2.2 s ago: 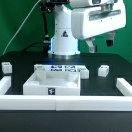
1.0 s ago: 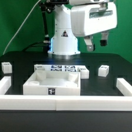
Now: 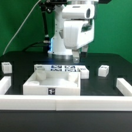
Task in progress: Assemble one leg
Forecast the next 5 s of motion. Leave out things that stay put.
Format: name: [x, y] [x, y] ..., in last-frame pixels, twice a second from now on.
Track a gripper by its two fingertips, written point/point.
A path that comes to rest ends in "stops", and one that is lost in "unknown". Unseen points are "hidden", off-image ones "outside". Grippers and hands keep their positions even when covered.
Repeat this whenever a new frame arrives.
white square tabletop: [54, 83] [54, 83] [54, 83] [54, 83] [53, 84] [52, 85] [53, 85] [56, 85] [63, 86] [78, 88] [92, 89]
gripper: [76, 64]/[80, 59] [70, 69]/[72, 63] [65, 73]/[66, 68] [60, 79]/[62, 72] [61, 82]/[63, 75] [62, 79]/[62, 78] [62, 79]/[62, 78] [62, 78]/[62, 77] [67, 79]/[67, 79] [84, 81]/[84, 80] [97, 82]/[97, 82]

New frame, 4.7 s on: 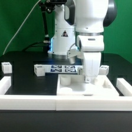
white square tabletop: [85, 89] [97, 90] stops
gripper: [90, 82]/[90, 81] [98, 82]/[98, 82] [98, 84]/[97, 80] [99, 86]/[96, 79] [98, 78]/[96, 72] [97, 67]/[97, 62] [93, 66]/[103, 63] [92, 67]/[108, 65] [91, 67]/[110, 66] [93, 67]/[111, 68] [90, 68]/[108, 68]

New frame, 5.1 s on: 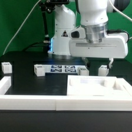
white table leg with tags: [104, 71] [104, 71] [104, 71] [104, 71] [104, 71] [102, 71] [102, 68] [105, 62] [106, 58] [104, 54] [104, 56]
gripper: [90, 67]/[107, 68] [91, 65]/[108, 67] [93, 66]/[110, 68] [95, 69]/[112, 71] [97, 70]/[110, 72] [100, 71]/[107, 72] [99, 67]/[107, 68] [103, 59]/[112, 59] [101, 58]/[109, 58] [101, 50]/[110, 49] [99, 51]/[108, 50]

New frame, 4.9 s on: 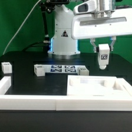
white table leg with tags: [104, 56] [105, 56] [109, 58] [115, 61] [117, 65] [120, 71] [120, 75] [120, 78] [121, 80] [122, 79] [122, 79]
gripper: [99, 52]/[108, 51] [98, 51]/[107, 50] [107, 54]/[117, 53] [110, 56]/[120, 55] [113, 58]/[123, 57] [116, 64]/[126, 63] [115, 69]/[125, 68] [115, 72]/[125, 71] [117, 74]/[127, 74] [111, 75]/outside [111, 71]/outside

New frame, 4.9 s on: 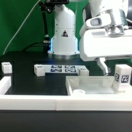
gripper: [111, 74]/outside [110, 68]/outside [111, 72]/outside [113, 72]/outside [120, 72]/outside [121, 71]/outside [117, 71]/[129, 70] [120, 71]/[129, 71] [117, 73]/outside [115, 74]/outside [116, 74]/outside

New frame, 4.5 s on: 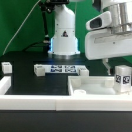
gripper: [115, 74]/outside [116, 74]/outside [119, 74]/outside [119, 74]/[131, 72] [115, 74]/[126, 74] [118, 72]/[124, 73] [116, 72]/[126, 74] [114, 72]/outside [113, 74]/outside [110, 76]/outside [117, 76]/[128, 76]

